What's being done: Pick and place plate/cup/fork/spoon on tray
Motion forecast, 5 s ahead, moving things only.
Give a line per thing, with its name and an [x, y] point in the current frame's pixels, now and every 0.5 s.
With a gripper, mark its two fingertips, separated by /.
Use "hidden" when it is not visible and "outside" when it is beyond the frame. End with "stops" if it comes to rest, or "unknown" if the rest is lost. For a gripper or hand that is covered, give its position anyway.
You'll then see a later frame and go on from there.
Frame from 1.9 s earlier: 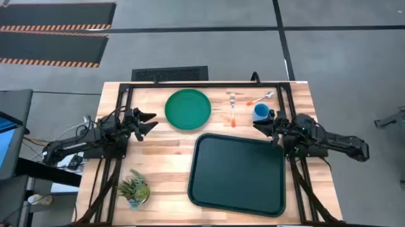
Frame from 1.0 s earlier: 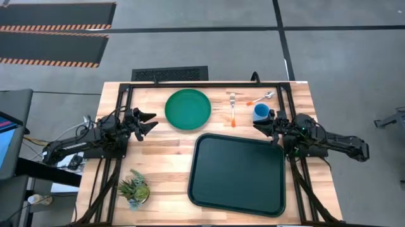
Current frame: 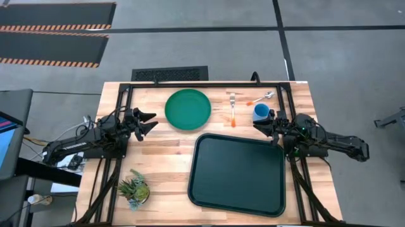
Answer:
blue cup: [261, 113] [261, 113] [261, 113] [261, 113] [261, 113] [261, 113] [261, 113] [261, 113] [261, 114] [261, 130] [245, 136]
robot's left gripper: [157, 115]/[158, 123] [157, 115]/[158, 122] [156, 113]/[157, 119] [148, 104]/[148, 102] [143, 94]/[140, 92] [169, 100]/[176, 100] [175, 99]/[182, 100] stops
robot's right gripper: [253, 126]/[253, 122] [253, 126]/[253, 122] [253, 126]/[253, 122] [257, 118]/[256, 116] [274, 89]/[277, 87] [269, 104]/[278, 101] [266, 109]/[275, 108] [266, 112]/[273, 111] [268, 112]/[269, 112] [268, 123]/[268, 123] [251, 134]/[251, 134]

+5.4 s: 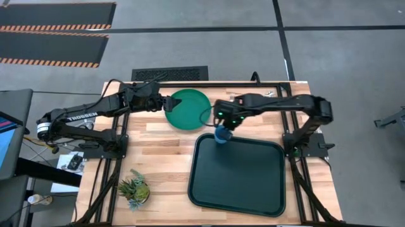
blue cup: [223, 134] [211, 144] [208, 141] stops
robot's right gripper: [225, 127]/[225, 127] [212, 137]/[212, 136] [210, 134]/[211, 134] [211, 132]/[211, 131] [210, 132]/[211, 131] [210, 133]/[210, 132] [209, 135]/[211, 131] [208, 136]/[210, 130] [205, 130]/[209, 123] [208, 108]/[214, 105] [206, 106]/[212, 104]

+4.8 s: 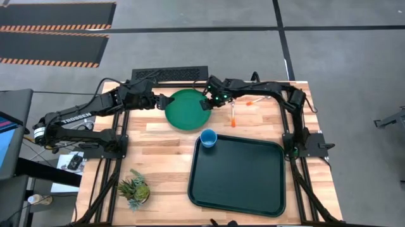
blue cup: [208, 139] [208, 139] [211, 143] [215, 148] stops
green plate: [188, 109] [188, 109] [190, 110] [191, 112] [200, 93] [229, 100] [265, 142] [261, 152] [258, 157] [258, 158] [258, 160]
robot's right gripper: [205, 108]/[212, 106] [207, 108]/[211, 107] [209, 109]/[210, 109] [210, 105]/[210, 105] [221, 84]/[221, 84] [252, 86]/[252, 86] [285, 114]/[285, 114] [267, 131]/[272, 127] [260, 129]/[265, 123] [260, 133]/[264, 127] [256, 131]/[258, 124]

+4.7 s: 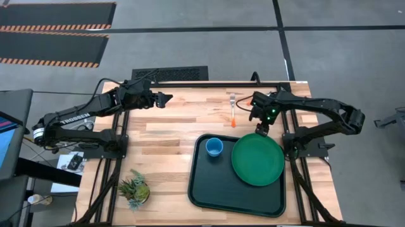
green plate: [258, 159] [258, 161] [258, 164] [258, 167] [258, 168] [253, 175] [250, 178] [243, 177] [234, 175] [228, 174] [224, 176]
robot's right gripper: [259, 132]/[262, 126] [254, 132]/[257, 126] [250, 133]/[253, 127] [257, 142]/[265, 139] [265, 144]/[274, 141] [258, 151]/[266, 149] [262, 162]/[269, 158] [263, 162]/[264, 162] [255, 166]/[255, 166] [251, 169]/[251, 169] [249, 170]/[249, 170]

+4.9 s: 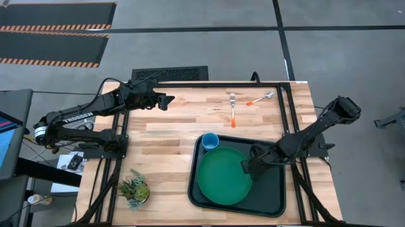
green plate: [225, 176] [221, 176] [218, 176] [217, 179] stops
fork with orange handle: [233, 110] [233, 110] [233, 110] [233, 110] [233, 110] [233, 110] [233, 110] [233, 110] [233, 110] [237, 112] [247, 132]
robot's right gripper: [248, 170]/[248, 170] [244, 174]/[244, 174] [240, 167]/[240, 167] [240, 169]/[242, 168] [237, 169]/[242, 167] [243, 138]/[250, 135] [233, 110]/[240, 110] [228, 109]/[235, 108] [231, 110]/[233, 110] [235, 110]/[235, 110] [249, 129]/[249, 129]

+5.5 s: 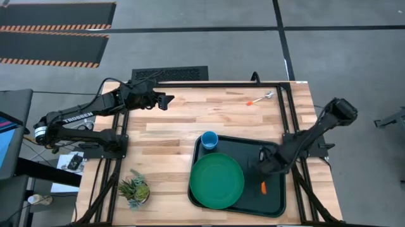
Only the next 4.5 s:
fork with orange handle: [261, 173] [254, 180] [250, 183] stops
robot's right gripper: [261, 168]/[261, 169] [252, 178]/[253, 178] [249, 181]/[250, 181] [247, 182]/[252, 183] [267, 147]/[273, 147] [266, 106]/[273, 109] [258, 98]/[263, 102] [256, 97]/[259, 101] [259, 96]/[262, 100] [261, 102]/[261, 102]

